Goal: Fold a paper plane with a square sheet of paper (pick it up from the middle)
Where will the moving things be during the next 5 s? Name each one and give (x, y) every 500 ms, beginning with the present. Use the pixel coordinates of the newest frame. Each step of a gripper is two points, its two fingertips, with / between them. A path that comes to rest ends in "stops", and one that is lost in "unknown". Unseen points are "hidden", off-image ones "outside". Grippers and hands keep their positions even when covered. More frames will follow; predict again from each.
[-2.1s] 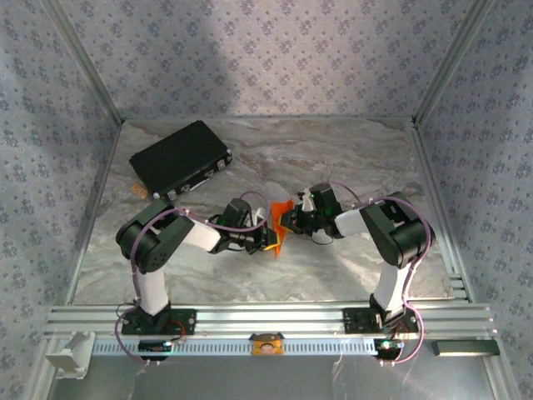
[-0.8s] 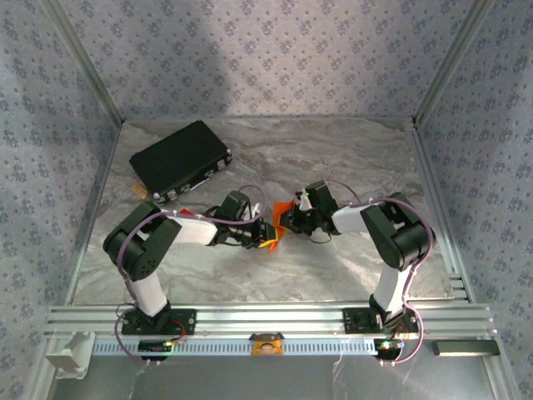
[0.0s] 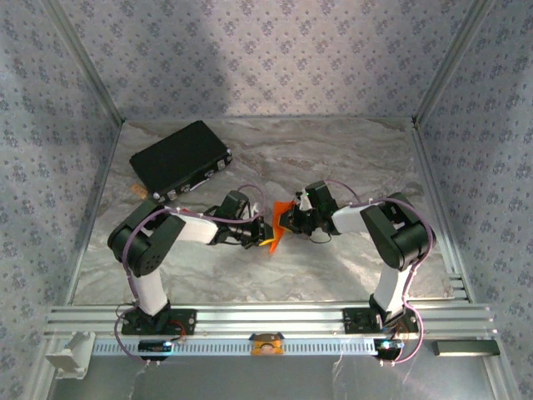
robot's left gripper: (275, 239)/(276, 238) (275, 241)/(275, 241) (274, 245)/(275, 245) (272, 248)/(274, 247) (273, 251)/(274, 251) (271, 246)/(272, 246) (280, 234)/(280, 234) (282, 236)/(282, 236) (282, 242)/(282, 242) (281, 245)/(281, 245) (279, 254)/(279, 253)

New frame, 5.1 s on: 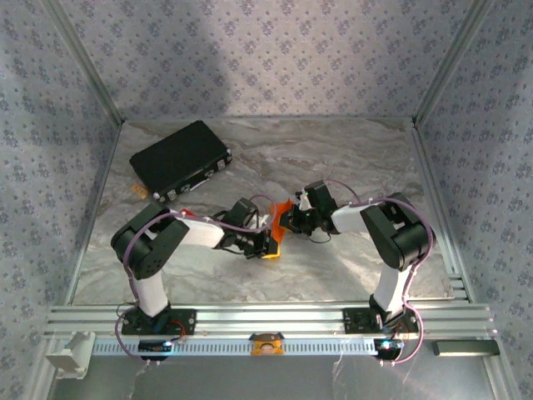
robot's left gripper: (279, 255)/(279, 255) (275, 263)/(275, 263) (279, 237)/(279, 237) (281, 237)/(281, 237) (282, 242)/(282, 242) (280, 250)/(280, 250) (269, 263)/(270, 263) (273, 236)/(274, 236) (275, 237)/(275, 237) (273, 241)/(273, 241) (272, 244)/(272, 244)

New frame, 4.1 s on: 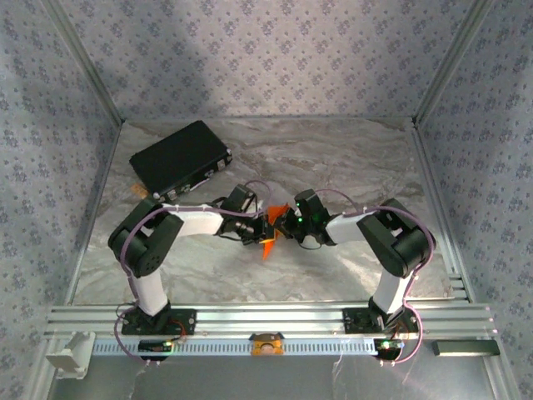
robot's right gripper: (274, 226)/(275, 227) (278, 223)/(280, 225) (274, 222)/(276, 223) (274, 230)/(275, 230) (284, 218)/(286, 218) (293, 210)/(295, 211) (277, 214)/(279, 215) (280, 220)/(281, 221) (294, 206)/(295, 206) (285, 202)/(286, 203) (277, 222)/(278, 222)

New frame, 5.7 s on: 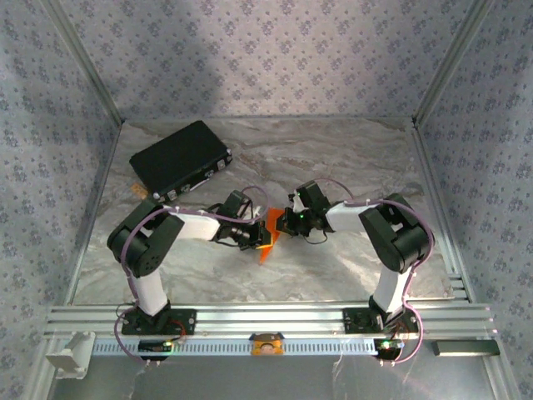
robot's left gripper: (272, 244)/(272, 244) (276, 235)/(277, 235) (278, 240)/(278, 240) (270, 250)/(270, 250) (262, 265)/(262, 265) (254, 249)/(254, 249) (260, 237)/(261, 236) (263, 239)/(266, 238) (265, 241)/(269, 240) (270, 244)/(273, 243) (271, 241)/(271, 241)
robot's right gripper: (276, 228)/(277, 228) (277, 228)/(277, 228) (278, 227)/(278, 227) (278, 227)/(278, 227) (278, 227)/(278, 227) (278, 226)/(279, 227) (288, 229)/(291, 231) (283, 232)/(286, 234) (280, 239)/(283, 241) stops

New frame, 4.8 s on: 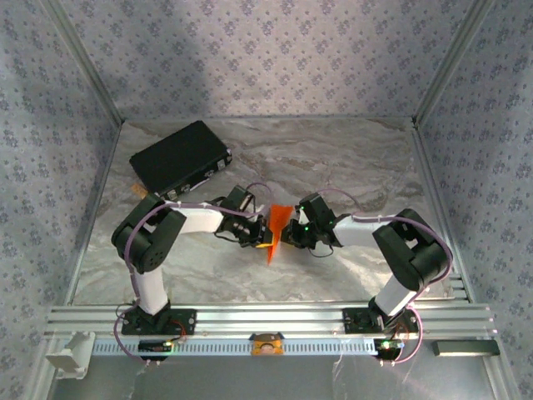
orange paper plane: (277, 227) (267, 211) (262, 217) (256, 222) stops
robot's left gripper: (272, 244)/(273, 244) (265, 226)/(265, 226) (253, 232)/(253, 232) (251, 236)/(251, 236) (251, 237)/(253, 237) (253, 237)/(253, 237) (247, 235)/(247, 235) (247, 235)/(248, 235) stops
robot's right gripper: (281, 239)/(283, 240) (290, 235)/(292, 236) (293, 231)/(296, 232) stops

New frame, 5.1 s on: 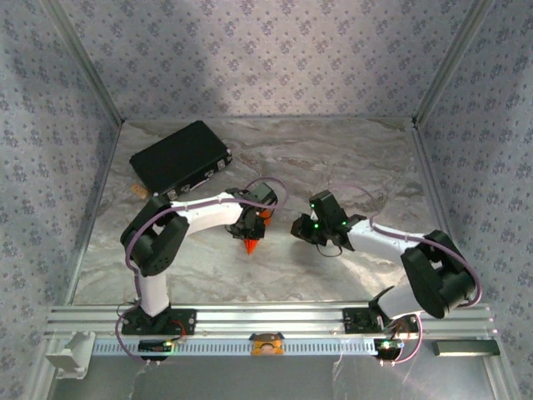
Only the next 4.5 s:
orange paper plane: (257, 223) (268, 223) stops
robot's left gripper: (248, 236)/(253, 236) (259, 236)/(267, 237) (262, 236)/(270, 235) (262, 230)/(272, 229) (206, 204)/(232, 200) (137, 209)/(167, 196) (129, 201)/(160, 191) (142, 195)/(172, 190) (147, 196)/(176, 192) (147, 194)/(175, 189)
robot's right gripper: (293, 231)/(298, 233) (309, 232)/(314, 234) (316, 230)/(321, 233) (320, 227)/(329, 231) (361, 190)/(383, 196) (359, 193)/(380, 193) stops

